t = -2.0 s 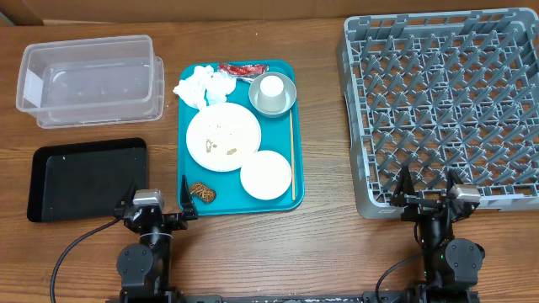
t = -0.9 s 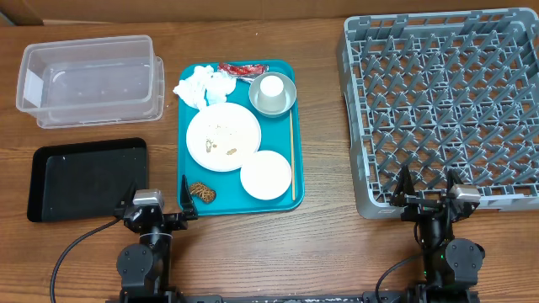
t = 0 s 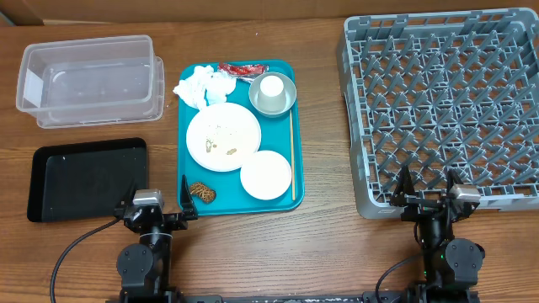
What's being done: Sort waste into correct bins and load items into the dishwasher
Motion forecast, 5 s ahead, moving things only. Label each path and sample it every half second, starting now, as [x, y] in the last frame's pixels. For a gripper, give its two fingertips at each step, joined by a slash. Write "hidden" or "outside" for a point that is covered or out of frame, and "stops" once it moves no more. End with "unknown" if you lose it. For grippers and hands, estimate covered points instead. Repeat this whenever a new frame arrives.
robot's left gripper: [137, 180]/[183, 176] [153, 176]/[196, 177] [190, 176]/[223, 191] [190, 171]/[224, 171] [165, 216]/[200, 188] [173, 211]/[203, 179] [194, 195]/[218, 174] [194, 201]/[213, 182] [197, 198]/[214, 182] [197, 204]/[213, 188] [198, 203]/[210, 192]

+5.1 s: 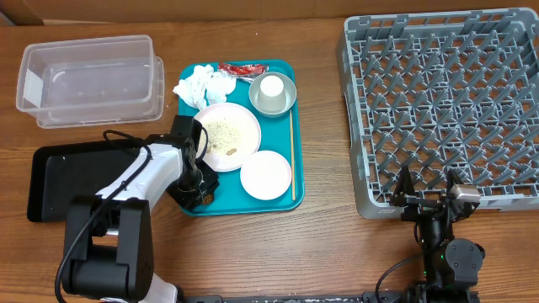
brown food piece: [201, 194] hidden hidden [100, 186] [101, 189] hidden [100, 188] [100, 188] hidden hidden hidden
robot's left gripper: [198, 203]/[210, 192] [194, 193]/[204, 184] [130, 169]/[138, 156] [89, 190]/[99, 167] [133, 172]/[147, 151] [197, 145]/[224, 130] [227, 157]/[260, 149] [237, 164]/[260, 159] [183, 149]/[219, 134] [179, 140]/[212, 128] [197, 132]/[224, 122]

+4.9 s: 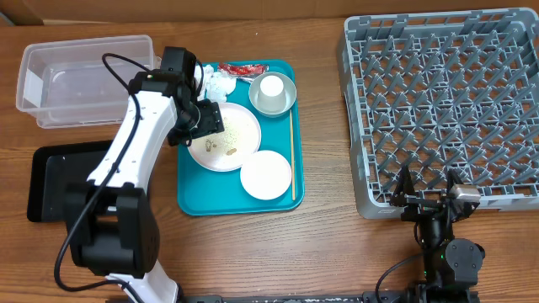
large white plate: [223, 136] [223, 136] [223, 136] [223, 136] [223, 136] [223, 137] [221, 140] [216, 146] [214, 144] [212, 140] [209, 139]
rice and food scraps: [221, 137] [221, 137] [221, 137] [221, 137] [221, 137] [220, 138] [218, 140] [214, 146] [212, 144] [209, 140] [206, 139]
robot's left gripper: [191, 135]/[220, 126] [229, 123]/[258, 117] [244, 126]/[270, 123] [253, 135]/[273, 132] [249, 142]/[266, 140] [252, 142]/[267, 140] [255, 144]/[261, 143] [253, 144]/[253, 144] [249, 138]/[249, 138] [245, 133]/[246, 133] [245, 132]/[245, 132]

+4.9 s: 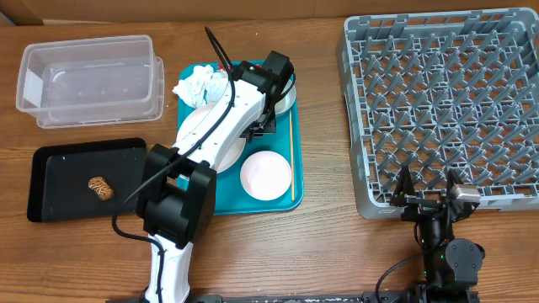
large white plate: [211, 139] [205, 137] [190, 129] [165, 123] [133, 136] [115, 147] [113, 154] [110, 157] [109, 156] [103, 151] [98, 145]
rice and food scraps: [207, 139] [201, 137] [185, 130] [161, 126] [127, 144] [111, 156] [109, 163] [106, 173] [103, 176] stops
robot's left gripper: [245, 132]/[245, 132] [239, 131]/[239, 131] [229, 121]/[229, 121] [205, 114]/[205, 114] [163, 115]/[163, 115] [142, 119]/[142, 119] [134, 120]/[134, 120] [119, 120]/[120, 120] [110, 119]/[111, 119] [97, 116]/[97, 115] [84, 112]/[84, 111]

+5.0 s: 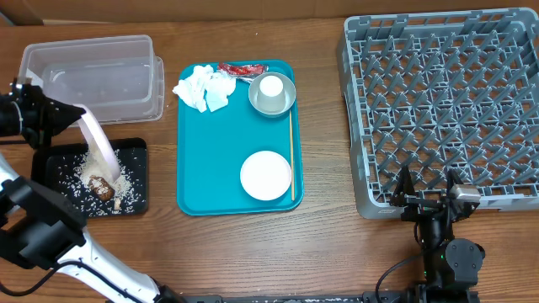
large white plate: [98, 145] [97, 153] [97, 152] [96, 151] [95, 148] [95, 139] [109, 136] [126, 135] [188, 132] [200, 136] [212, 140]
robot's left gripper: [84, 112]/[84, 111] [80, 126]/[80, 126] [70, 125]/[70, 125] [71, 125]/[71, 125] [70, 123]/[70, 123] [75, 115]/[75, 115] [77, 113]/[77, 113] [119, 110]/[119, 110] [215, 110]/[215, 110] [235, 116]/[236, 116] [246, 129]/[248, 129]

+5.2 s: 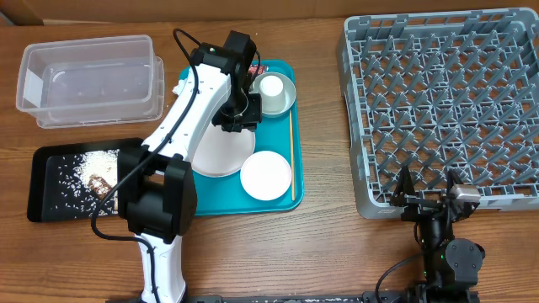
crumpled white napkin: [194, 87] hidden [194, 87] [194, 87] [194, 87] [194, 87] [194, 87] [194, 88] [192, 87] hidden [125, 17]
robot's left gripper: [242, 130]/[253, 129] [237, 119]/[251, 118] [196, 95]/[240, 86] [187, 68]/[232, 59] [201, 68]/[235, 65] [195, 71]/[216, 70] [185, 89]/[202, 88] [193, 97]/[203, 96] [192, 78]/[192, 78] [150, 16]/[150, 16] [84, 55]/[86, 53]

